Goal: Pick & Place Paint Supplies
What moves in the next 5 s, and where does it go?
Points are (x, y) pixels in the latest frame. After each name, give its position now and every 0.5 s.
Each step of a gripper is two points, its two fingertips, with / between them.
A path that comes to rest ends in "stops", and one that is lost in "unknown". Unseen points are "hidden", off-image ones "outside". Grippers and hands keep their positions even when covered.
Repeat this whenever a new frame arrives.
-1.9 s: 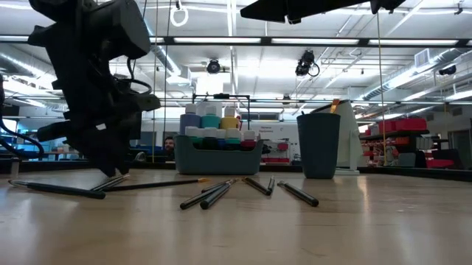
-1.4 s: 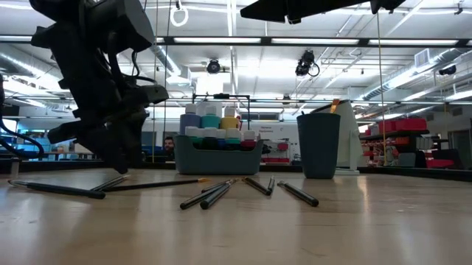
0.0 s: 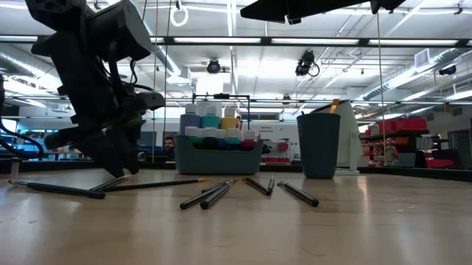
black paintbrush with orange bristles: (111, 183) (107, 176) (114, 158) (163, 95) (202, 43) (202, 43) (202, 43) (194, 37) (196, 37) (212, 45) (249, 65)
robot's left gripper: (121, 177)/(134, 173) (137, 173)/(138, 173) (178, 137)/(178, 137) (212, 45)/(212, 45) outside outside outside outside outside outside (218, 2)/outside
robot's right gripper: (241, 14)/(243, 15) (241, 14)/(243, 14) (241, 14)/(243, 14) (241, 13)/(243, 17) (230, 10)/(232, 23) outside/(217, 11) (215, 5)/(215, 7) (215, 2)/(215, 4) (208, 2)/(210, 13) (194, 9)/(195, 10) (223, 15)/(224, 16)

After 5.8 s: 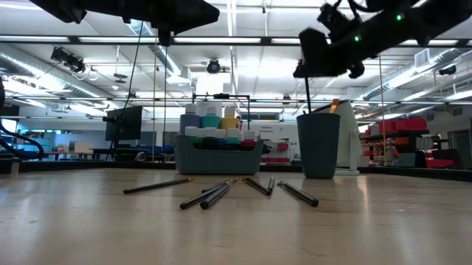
black paintbrush with orange bristles: (308, 96) (312, 113) (316, 130) stops
robot's left gripper: (217, 19)/(218, 15) (201, 72)/(203, 67) (126, 113)/(125, 102) outside outside outside outside outside outside stops
robot's right gripper: (295, 76)/(296, 76) (298, 96)/(303, 97) (283, 14)/(280, 24) (282, 17)/(280, 24) (282, 18)/(280, 22) (280, 22)/(279, 26) stops

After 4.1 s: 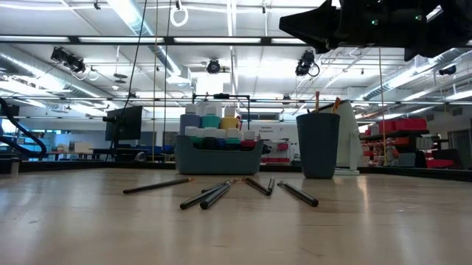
black paintbrush with dark bristles: hidden hidden hidden hidden (19, 180) (38, 180) (38, 180) (38, 180) (38, 180) (39, 180) (53, 180)
robot's left gripper: outside outside outside outside (26, 172)/(27, 172) (100, 159)/(100, 159) (102, 107)/(103, 106) outside outside outside outside
robot's right gripper: (280, 22)/(279, 26) (280, 22)/(279, 26) (280, 22)/(279, 26) (280, 22)/(279, 26) (280, 19)/(279, 23) (276, 13)/(275, 18) (255, 6)/(254, 12) (200, 26)/(203, 35) (195, 25)/(198, 35) stops

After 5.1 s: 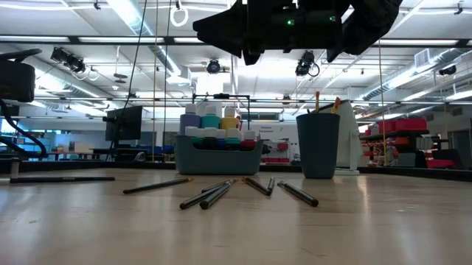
black paintbrush with dark bristles: (56, 180) (124, 130) (192, 76) (224, 56) (230, 58) (232, 68) (248, 56) (282, 57) (308, 101) (317, 132) (316, 141)
robot's left gripper: outside (73, 137)/(73, 137) (158, 88)/(158, 88) (188, 64)/(188, 64) (199, 51)/(199, 51) (200, 51)/(199, 52) (199, 32)/(195, 38) (175, 11)/(174, 11) (175, 33)/(174, 33) (176, 33)/(174, 32) (174, 50)/(173, 48)
robot's right gripper: (195, 25)/(198, 35) (194, 26)/(194, 38) (201, 53)/(203, 68) (202, 46)/(205, 67) (204, 52)/(207, 70) (205, 59)/(206, 63) (220, 66)/(220, 67) (267, 38)/(267, 38) (293, 84)/(294, 84) (298, 96)/(301, 96) (271, 23)/(275, 30)

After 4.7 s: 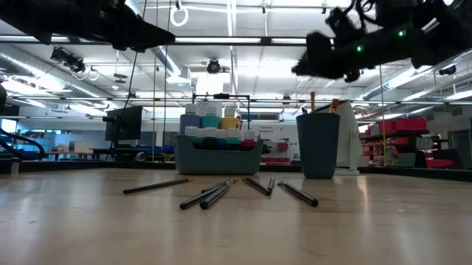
black paintbrush with orange bristles: (207, 194) (207, 194) (207, 194) (207, 194) (207, 194) (207, 194) (207, 194) (205, 194) (199, 194) (192, 194) (177, 193)
thick black paintbrush: (216, 195) (216, 195) (216, 195) (216, 195) (216, 195) (216, 195) (216, 195) (214, 195) (209, 195) (204, 194) (191, 193)
thin black paintbrush: (218, 185) (218, 185) (218, 185) (218, 185) (218, 185) (218, 185) (218, 185) (216, 185) (212, 185) (208, 185) (193, 185)
black paintbrush with silver ferrule: (298, 194) (298, 194) (298, 194) (298, 194) (299, 194) (294, 194) (289, 194) (283, 194) (276, 193) (269, 192) (263, 178)
robot's left gripper: (175, 39)/(173, 38) (175, 57)/(174, 55) (176, 63)/(175, 61) stops
robot's right gripper: (291, 71)/(297, 73) (256, 7)/(259, 16) (251, 81)/(252, 95) (281, 152)/(287, 164) (280, 178)/(288, 187) (273, 182)/(280, 181) (279, 181)/(281, 182) (305, 162)/(293, 160) (326, 179)/(303, 172) (319, 191)/(304, 187) (314, 187)/(313, 186)

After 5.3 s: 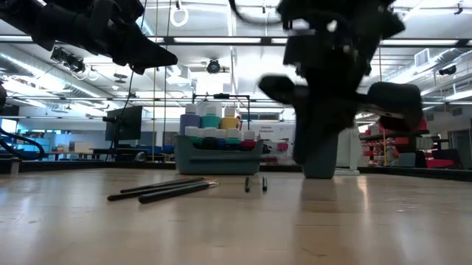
thick black paintbrush: (178, 191) (170, 191) (170, 191) (179, 192) (185, 192) (189, 193) (193, 193) (198, 194) (202, 194) (200, 194) (198, 194)
black paintbrush with silver ferrule: (260, 157) (176, 57) (167, 49) (175, 47) (181, 45) (183, 43) (185, 40) (186, 39) (185, 38) (188, 38) (195, 36)
robot's left gripper: (177, 62)/(176, 60) (175, 57)/(173, 46) (172, 57)/(169, 29) (179, 59)/(176, 36) (174, 57)/(173, 53) (180, 56)/(180, 54) (188, 57)/(187, 56) (190, 49)/(190, 48) (190, 48)/(190, 48) (190, 51)/(190, 50) (190, 52)/(189, 51)
robot's right gripper: (297, 160)/(296, 160) (213, 60)/(213, 59) (202, 45)/(202, 45) (204, 49)/(203, 48) (198, 43)/(197, 38) (224, 26)/(226, 21) (239, 9)/(241, 12) (220, 8)/(224, 20) (182, 8)/(190, 20) (187, 14)/(188, 15) (224, 11)/(224, 11)

